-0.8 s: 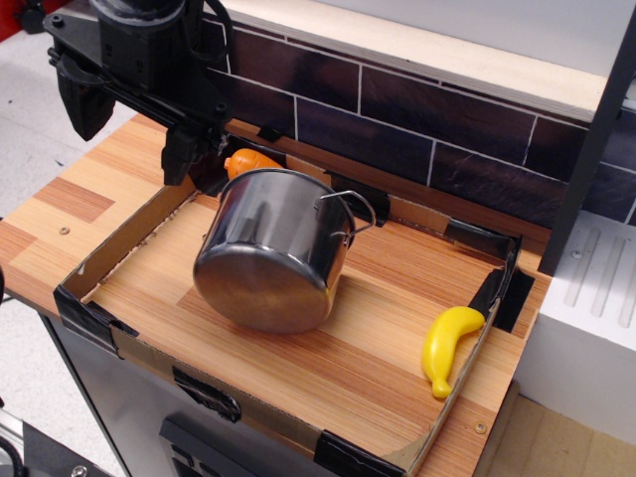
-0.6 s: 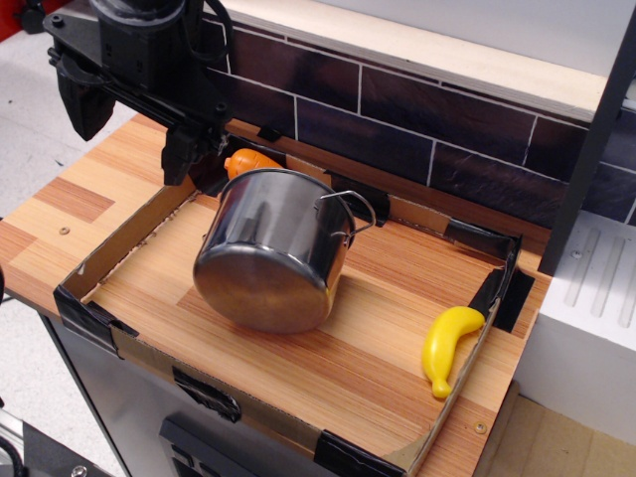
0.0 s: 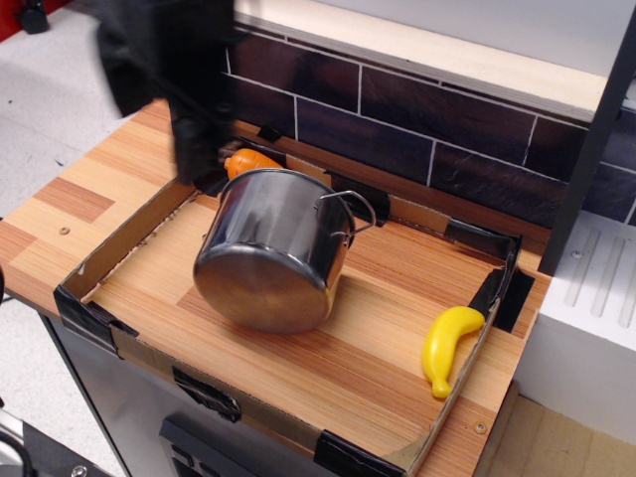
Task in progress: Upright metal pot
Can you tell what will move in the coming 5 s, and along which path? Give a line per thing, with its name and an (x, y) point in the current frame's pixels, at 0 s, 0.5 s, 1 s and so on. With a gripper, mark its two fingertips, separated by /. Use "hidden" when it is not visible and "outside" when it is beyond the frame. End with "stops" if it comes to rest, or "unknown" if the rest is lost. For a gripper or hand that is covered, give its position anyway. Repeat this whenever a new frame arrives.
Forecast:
metal pot: (275, 249) (275, 249) (275, 249) (275, 249) (275, 249) (280, 227) (284, 204) (287, 197) (292, 205) (285, 223) (282, 245)
black robot gripper: (127, 114)/(193, 181) (282, 100)/(276, 181) (341, 111)/(318, 192) (363, 154)/(343, 227) (349, 209)/(341, 232) (335, 203)/(327, 222) (321, 198)/(313, 213) (302, 195)/(294, 208) (291, 210)/(283, 222) (298, 250)/(292, 265) (297, 245)/(293, 266)

